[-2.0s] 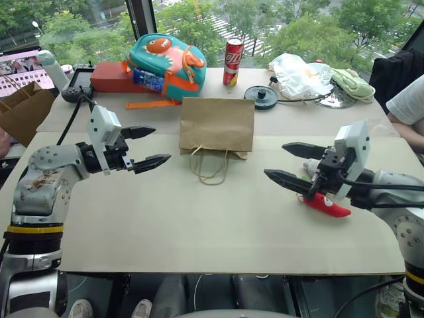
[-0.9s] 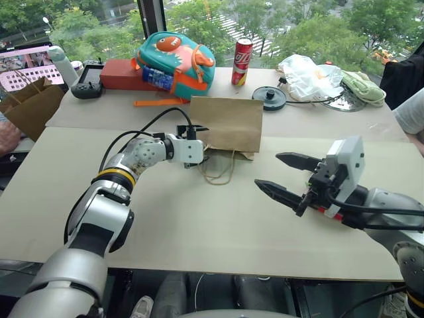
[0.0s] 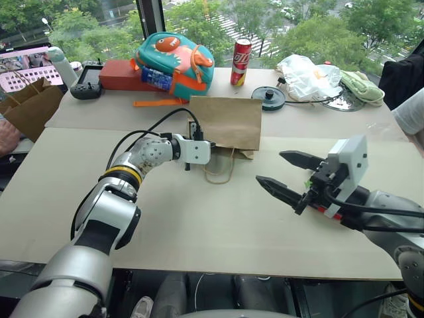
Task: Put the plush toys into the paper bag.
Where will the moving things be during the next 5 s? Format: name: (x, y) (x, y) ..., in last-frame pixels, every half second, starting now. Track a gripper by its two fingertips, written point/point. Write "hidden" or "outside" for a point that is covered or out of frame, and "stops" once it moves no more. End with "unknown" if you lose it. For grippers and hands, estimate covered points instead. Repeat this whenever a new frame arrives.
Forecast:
brown paper bag: (223, 128) (222, 130) (213, 139) (212, 140) (212, 140) (211, 139) (215, 139) (217, 139) stops
gray round plush toy: hidden hidden (327, 169) (327, 169) (327, 169) (327, 169) (327, 169) (327, 169) (327, 169) (324, 161) (322, 153)
left gripper: (215, 143)/(215, 145) (213, 141)/(213, 143) (207, 145)/(207, 148) (206, 139)/(206, 141) (204, 125)/(203, 128) (202, 111)/(201, 114) (203, 111)/(202, 113) (205, 117)/(205, 120) (207, 118)/(207, 121) stops
right gripper: (279, 153)/(256, 177) (281, 158)/(257, 180) (258, 176)/(243, 189) (240, 179)/(232, 183) (227, 176)/(222, 179) (215, 173)/(211, 175) (219, 168)/(217, 170) (224, 168)/(222, 170) (321, 150)/(307, 152) (322, 146)/(306, 150) (322, 141)/(306, 148)

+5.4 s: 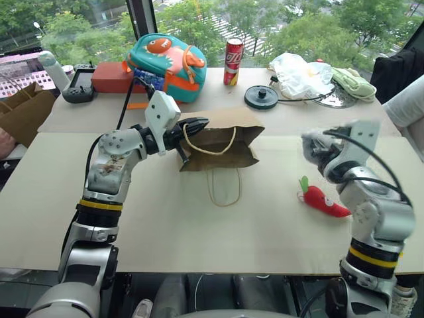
gray round plush toy: (320, 147) (275, 145) (232, 154) (229, 144) (232, 139) stops
red chili pepper plush toy: (323, 201) (323, 201) (323, 201) (323, 201) (323, 201) (323, 201) (323, 201) (314, 197) (297, 189) (281, 182) (248, 172)
right gripper: (322, 137)/(305, 146) (281, 136)/(265, 146) (240, 143)/(226, 156) (235, 137)/(220, 142) (241, 132)/(220, 137) (268, 139)/(241, 148) (315, 179)/(290, 193) (318, 191)/(302, 203) (299, 188)/(288, 197) (281, 185)/(273, 190) (250, 176)/(244, 181)

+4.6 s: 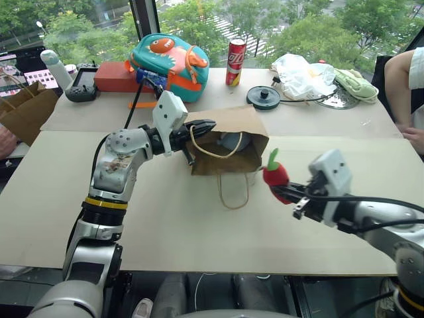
gray round plush toy: (233, 139) (233, 139) hidden hidden (231, 139) (231, 139) (231, 139) (237, 139) (244, 140) (240, 141) (238, 140)
red chili pepper plush toy: (278, 180) (240, 170) (217, 149) (214, 143) (215, 145) (215, 145) (215, 145) (221, 146) (230, 148) stops
left gripper: (216, 122)/(216, 125) (215, 121)/(215, 124) (219, 122)/(219, 125) (220, 123)/(220, 125) (221, 123)/(221, 126) (221, 123)/(221, 126) (221, 123)/(221, 126) (221, 119)/(221, 122) (216, 114)/(216, 117) (207, 111)/(210, 113) (204, 99)/(213, 100)
right gripper: (277, 185)/(270, 189) (243, 174)/(237, 179) (220, 149)/(214, 153) (227, 141)/(214, 151) (243, 142)/(220, 161) (229, 171)/(211, 185) (222, 183)/(214, 192) (228, 176)/(226, 178) (245, 158)/(243, 160) (253, 136)/(243, 143) (261, 105)/(233, 123)

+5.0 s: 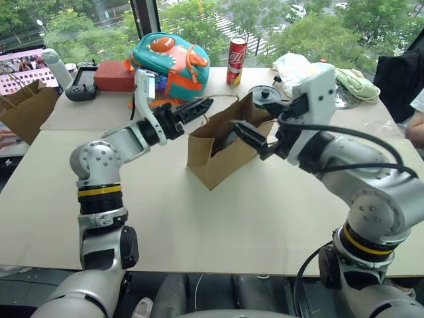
brown paper bag: (229, 143) (229, 143) (229, 143) (228, 143) (229, 144) (228, 144) (230, 145) (230, 145) (225, 149) (212, 161) (199, 172)
left gripper: (204, 99)/(213, 100) (191, 122)/(202, 130) (180, 142)/(192, 156) (192, 155)/(203, 174) (199, 155)/(212, 172) (208, 150)/(220, 167) (214, 154)/(217, 159) (216, 155)/(217, 157) (209, 158)/(210, 160) (190, 165)/(191, 168) (172, 173)/(173, 176)
right gripper: (261, 105)/(233, 123) (246, 140)/(232, 150) (233, 170)/(231, 172) (228, 144)/(226, 146) (224, 142)/(222, 144) (221, 142)/(219, 144) (220, 142)/(218, 144) (220, 143)/(218, 145) (231, 149)/(230, 151) (258, 163)/(257, 165) (285, 176)/(285, 178)

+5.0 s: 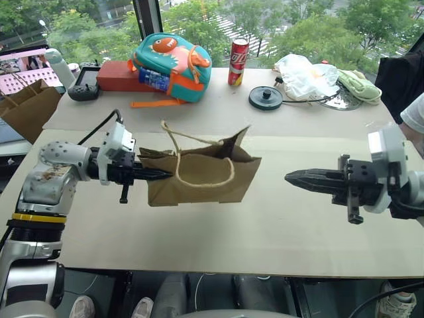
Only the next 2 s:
brown paper bag: (199, 172) (213, 195) (213, 194) (210, 189) (210, 189)
left gripper: (172, 173)/(173, 176) (185, 191)/(186, 194) (187, 187)/(188, 195) (171, 171)/(175, 194) (133, 151)/(133, 170)

